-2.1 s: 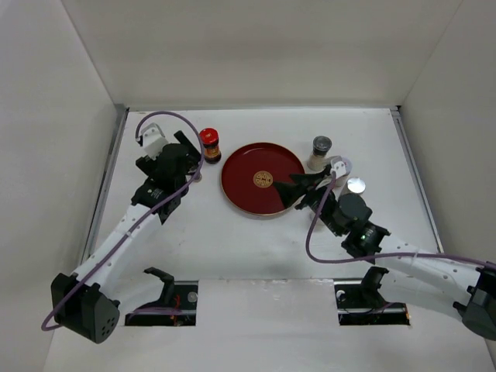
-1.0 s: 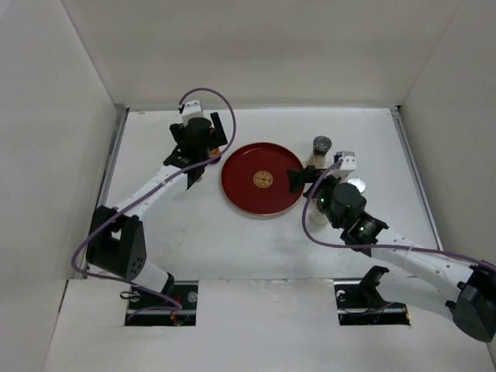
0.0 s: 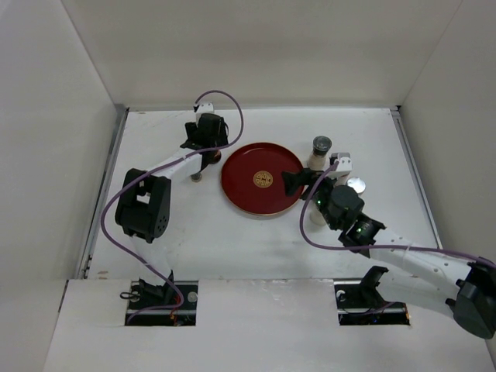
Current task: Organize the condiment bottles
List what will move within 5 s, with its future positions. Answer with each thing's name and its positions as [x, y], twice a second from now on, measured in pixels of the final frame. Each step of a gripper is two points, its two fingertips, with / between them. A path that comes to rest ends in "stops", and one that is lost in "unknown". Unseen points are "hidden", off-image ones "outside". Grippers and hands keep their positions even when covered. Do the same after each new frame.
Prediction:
red-lidded sauce jar: [211, 146] [211, 146] [232, 134] [241, 146] [243, 151] stops
robot's left gripper: [200, 141]/[219, 139] [201, 142]/[219, 139] [220, 126]/[241, 124] [235, 145]/[254, 145] [234, 146]/[253, 147] [227, 135]/[253, 134] [178, 159]/[199, 151] [180, 171]/[199, 163] [185, 162]/[195, 158] [202, 152]/[213, 149] [226, 166]/[238, 165]

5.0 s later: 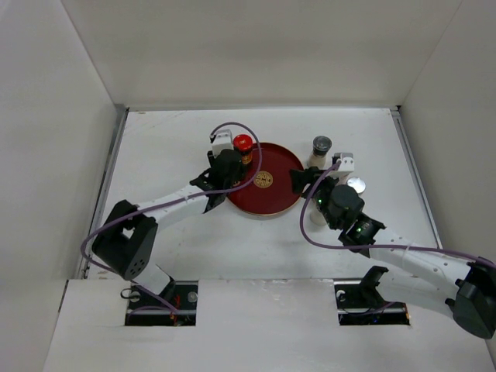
gray-topped salt grinder: [319, 153] [319, 153] [319, 153] hidden [319, 153] [319, 153] [302, 138] [270, 145] [269, 151] stops
robot's left gripper: [226, 165]/[237, 163] [224, 167]/[244, 165] [217, 159]/[243, 155] [203, 175]/[209, 173] [196, 182]/[203, 179] [195, 183]/[205, 178] stops
robot's right gripper: [290, 169]/[304, 169] [288, 169]/[307, 169] [300, 168]/[301, 168] [303, 147]/[322, 150] [312, 142]/[337, 145] [315, 142]/[333, 144] [296, 126]/[315, 127] [262, 136]/[280, 135] [262, 140]/[285, 138] [305, 156]/[313, 156] [314, 198]/[342, 201]

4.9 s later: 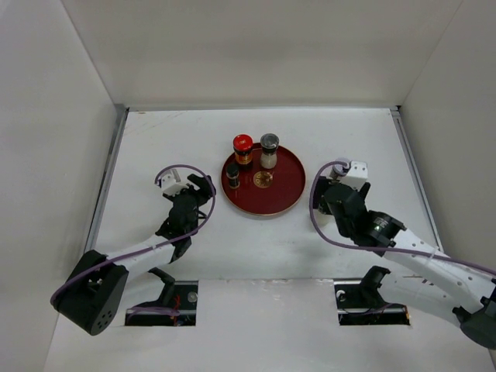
black-capped white bottle: [322, 210] [322, 210] hidden [267, 180] [248, 191] stops
silver-lidded shaker with blue label: hidden [350, 195] [350, 195] [350, 195] [350, 195] [350, 195] [350, 195] [350, 195] hidden [269, 165] [262, 168]
robot's right gripper: [315, 191]/[343, 194] [314, 201]/[337, 203] [309, 194]/[328, 194] [256, 175]/[274, 171] [236, 185]/[259, 178] [312, 163]/[329, 165] [345, 172]/[372, 182] [345, 181]/[364, 188] [350, 159]/[370, 166] [268, 153]/[287, 151] [253, 160]/[270, 157]

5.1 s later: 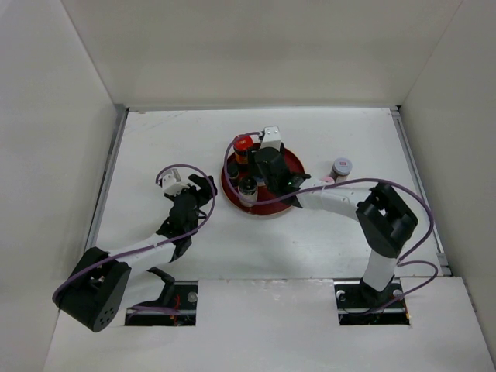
pink-capped spice bottle: [323, 191] [323, 191] hidden [323, 191] [315, 183] [291, 163] [290, 167] [290, 167] [290, 167] [290, 167] hidden
robot's right gripper: [252, 160]/[269, 157] [246, 154]/[271, 151] [309, 156]/[328, 160] [316, 181]/[337, 186] [312, 162]/[326, 165] [285, 158]/[299, 159] [289, 152]/[313, 154] [332, 158]/[356, 168] [334, 164]/[350, 171] [301, 177]/[320, 180] [271, 186]/[289, 184]

